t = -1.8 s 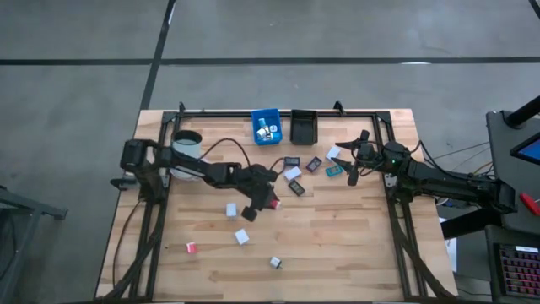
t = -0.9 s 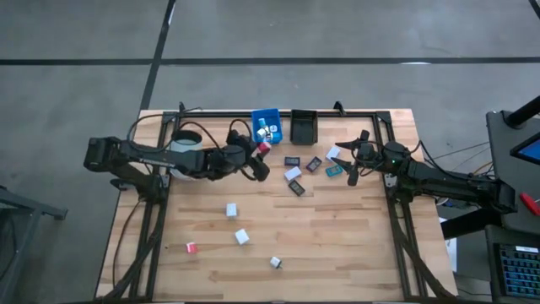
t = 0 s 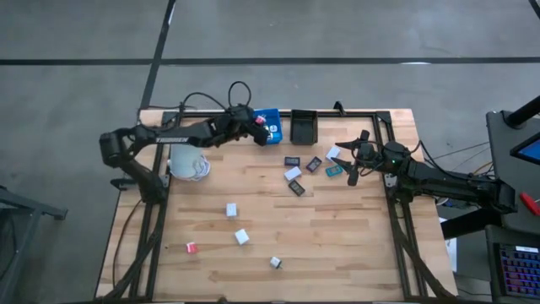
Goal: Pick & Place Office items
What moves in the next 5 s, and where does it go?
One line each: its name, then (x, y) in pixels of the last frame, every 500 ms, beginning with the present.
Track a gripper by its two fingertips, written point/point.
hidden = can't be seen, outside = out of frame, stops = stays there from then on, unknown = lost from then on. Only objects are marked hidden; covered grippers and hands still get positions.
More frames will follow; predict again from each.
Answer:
red charger cube: (259, 121) (266, 127) (264, 133) (263, 135) hidden hidden hidden (264, 137) stops
robot's left gripper: (258, 119)/(264, 123) (265, 126)/(271, 130) (265, 132)/(270, 136) (265, 132)/(270, 136) (264, 132)/(271, 137) (264, 132)/(271, 137) (269, 129)/(275, 136) (267, 148)/(272, 157) (244, 165)/(252, 172) (235, 183)/(243, 188) (229, 207)/(238, 211)

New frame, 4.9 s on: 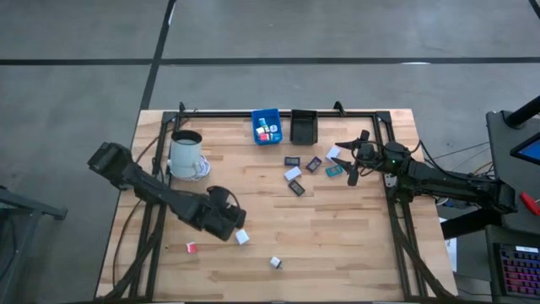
white wall charger: hidden hidden (231, 206) (230, 204) (230, 204) (230, 204) (231, 204) (233, 202) (243, 176) (253, 149) (262, 128)
robot's left gripper: (230, 203)/(239, 207) (227, 210)/(236, 214) (226, 206)/(236, 209) (225, 206)/(235, 209) (225, 207)/(235, 209) (226, 207)/(234, 209) (227, 206)/(236, 209) (230, 200)/(238, 203) (242, 173)/(250, 178) (252, 142)/(260, 147) (260, 125)/(267, 131)

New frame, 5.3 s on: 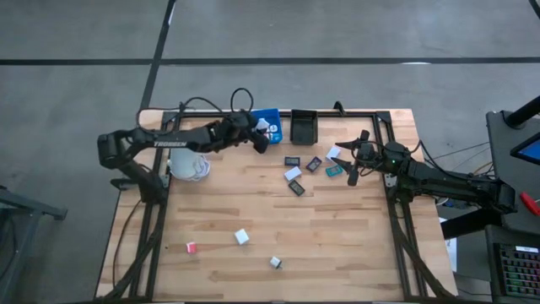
white wall charger: (262, 125) (264, 125) (268, 127) (273, 129) stops
robot's left gripper: (259, 124)/(266, 129) (263, 125)/(269, 130) (264, 125)/(271, 130) (264, 125)/(271, 130) (266, 128)/(273, 133) (266, 133)/(272, 140) (256, 152)/(263, 160) (237, 178)/(246, 186) (219, 195)/(229, 201) (208, 215)/(218, 219) (196, 239)/(206, 243)

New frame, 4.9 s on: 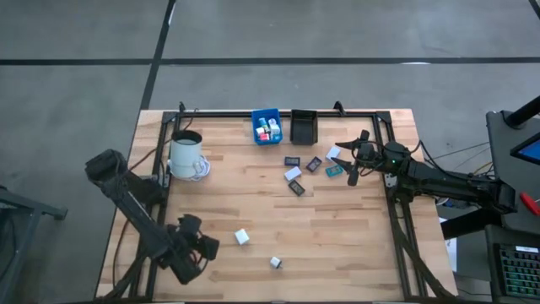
pink and white charger cube: hidden (192, 247) (192, 247) hidden hidden hidden hidden hidden (219, 203) (230, 186) (248, 158)
robot's left gripper: (199, 235)/(209, 239) (186, 249)/(196, 254) (186, 246)/(196, 250) (187, 244)/(197, 248) (189, 243)/(197, 246) (189, 243)/(197, 246) (190, 244)/(197, 247) (193, 241)/(200, 244) (209, 216)/(216, 220) (232, 175)/(239, 181) (246, 152)/(253, 157)

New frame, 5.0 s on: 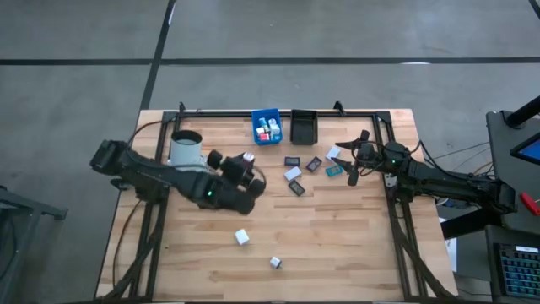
pink and white charger cube: (248, 158) (262, 133) (265, 130) (266, 128) (267, 128) (267, 128) (267, 128) (266, 123) stops
robot's left gripper: (246, 152)/(253, 157) (262, 131)/(268, 137) (265, 122)/(270, 127) (267, 123)/(272, 128) (267, 127)/(272, 132) (266, 125)/(272, 130) (265, 124)/(272, 131) (265, 119)/(272, 126) (271, 129)/(277, 137) (272, 149)/(278, 158) (267, 179)/(272, 192)

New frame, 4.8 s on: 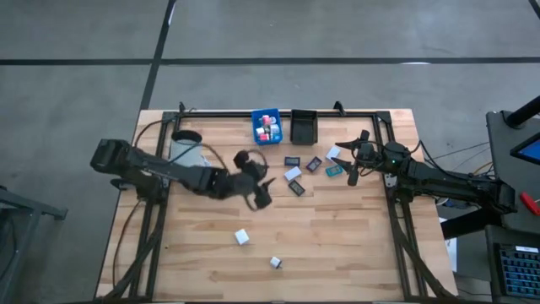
white wall charger: (241, 236) (241, 236) (241, 236) (241, 236) (241, 236) (241, 236) (243, 235) (244, 234) (244, 234) (249, 230) (256, 200)
robot's left gripper: (269, 165)/(275, 176) (263, 208)/(262, 221) (256, 230)/(248, 240) (250, 232)/(241, 241) (246, 236)/(236, 244) (249, 235)/(240, 244) (250, 233)/(241, 242) (250, 234)/(242, 241) (250, 234)/(242, 241) (254, 231)/(247, 239) (265, 200)/(262, 211)

